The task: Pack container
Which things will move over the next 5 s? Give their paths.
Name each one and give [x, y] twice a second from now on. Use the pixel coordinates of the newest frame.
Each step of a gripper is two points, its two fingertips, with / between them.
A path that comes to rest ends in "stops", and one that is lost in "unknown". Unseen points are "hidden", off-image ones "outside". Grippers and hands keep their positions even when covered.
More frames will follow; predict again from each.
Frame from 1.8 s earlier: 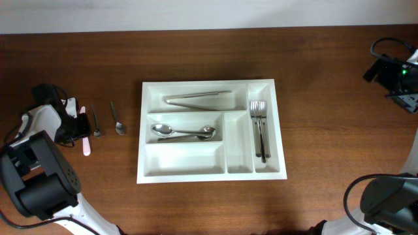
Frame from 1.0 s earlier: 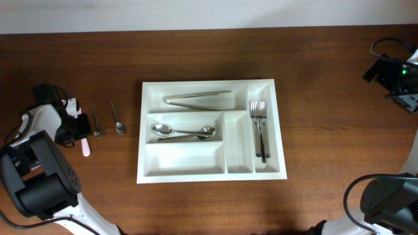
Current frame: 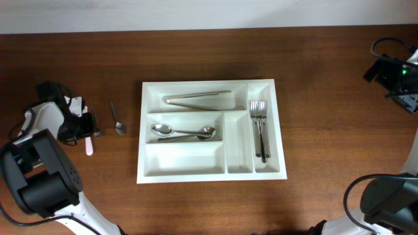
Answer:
pale pink plastic knife: [88, 130] [84, 119] [95, 87] [176, 114] [187, 135] [194, 148] [192, 154] [187, 159] stops
robot's left gripper: [84, 134]/[87, 133] [80, 122]/[83, 122] [95, 91]/[98, 92] [172, 115]/[173, 118] [192, 141]/[192, 144] [192, 149]/[193, 152] [190, 155]/[190, 158] [184, 157]/[185, 160] [178, 145]/[182, 158] [155, 118]/[173, 149] [106, 113]/[147, 122]

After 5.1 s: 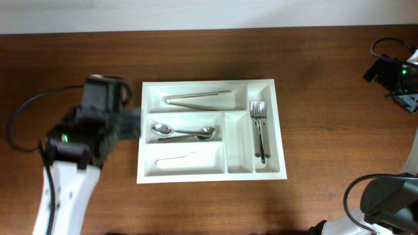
small metal teaspoon: hidden [118, 121] [118, 121] [118, 121] [118, 121] [118, 121] [117, 120] [116, 119] [113, 112] hidden hidden
robot's left gripper: [89, 117]/[131, 116] [89, 131]/[113, 119] [95, 117]/[112, 108] [102, 121]/[117, 113] [108, 123]/[119, 116] [108, 124]/[119, 118] [111, 123]/[115, 121] [112, 122]/[113, 121] [112, 118]/[112, 118] [112, 109]/[112, 109] [156, 73]/[156, 73]

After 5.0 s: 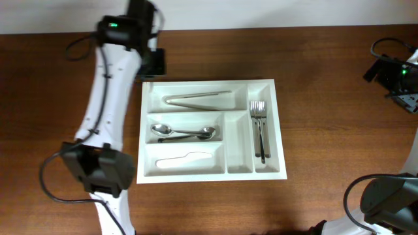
small metal teaspoon: hidden [206, 85] [233, 116] [243, 133] [243, 142] [241, 146] stops
robot's left gripper: [156, 73]/[156, 73] [210, 92]/[210, 92] [235, 123]/[235, 123] [246, 136]/[246, 136] [240, 142]/[240, 142] [237, 146]/[240, 146] [227, 133]/[238, 135] [148, 88]/[171, 88] [82, 111]/[103, 102] [97, 131]/[117, 122] [88, 134]/[105, 130]

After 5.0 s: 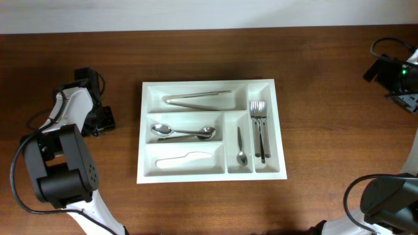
robot's left gripper: [88, 134]/[105, 130] [89, 132]/[108, 128] [91, 138]/[109, 133] [91, 138]/[107, 133] [89, 135]/[106, 135] [81, 138]/[93, 140] [86, 127]/[97, 132] [84, 131]/[95, 136] [81, 130]/[92, 136] [84, 130]/[95, 135] [79, 136]/[91, 140]

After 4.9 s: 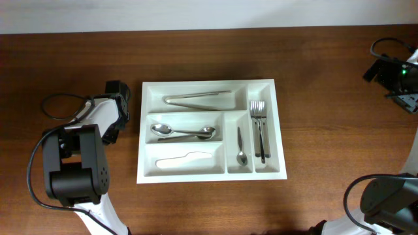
small metal teaspoon: hidden hidden hidden hidden hidden hidden hidden hidden [92, 99] [125, 74] [179, 78]
robot's left gripper: [80, 137]/[91, 141] [80, 135]/[91, 139] [84, 134]/[95, 139] [88, 133]/[96, 137] [85, 134]/[92, 139] [84, 133]/[90, 137] [88, 134]/[89, 136] [88, 135]/[88, 135] [93, 124]/[93, 124] [88, 82]/[89, 82] [191, 101]/[191, 102]

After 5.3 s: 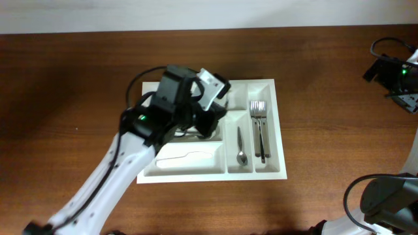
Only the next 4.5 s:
small metal teaspoon: [223, 112] hidden hidden hidden hidden [234, 145] stops
robot's left gripper: [225, 111]/[225, 111] [238, 121]/[239, 121] [238, 135]/[238, 135] [239, 155]/[239, 155] [235, 152]/[236, 152] [227, 145]/[244, 149] [138, 88]/[169, 83] [26, 114]/[61, 88] stops
robot's right gripper: [365, 76]/[394, 97] [365, 76]/[394, 97] [365, 76]/[394, 97] [365, 76]/[394, 97] [365, 76]/[394, 97] [365, 76]/[394, 97] [365, 76]/[394, 97] [365, 76]/[394, 97] [365, 76]/[394, 97] [305, 70]/[337, 82]

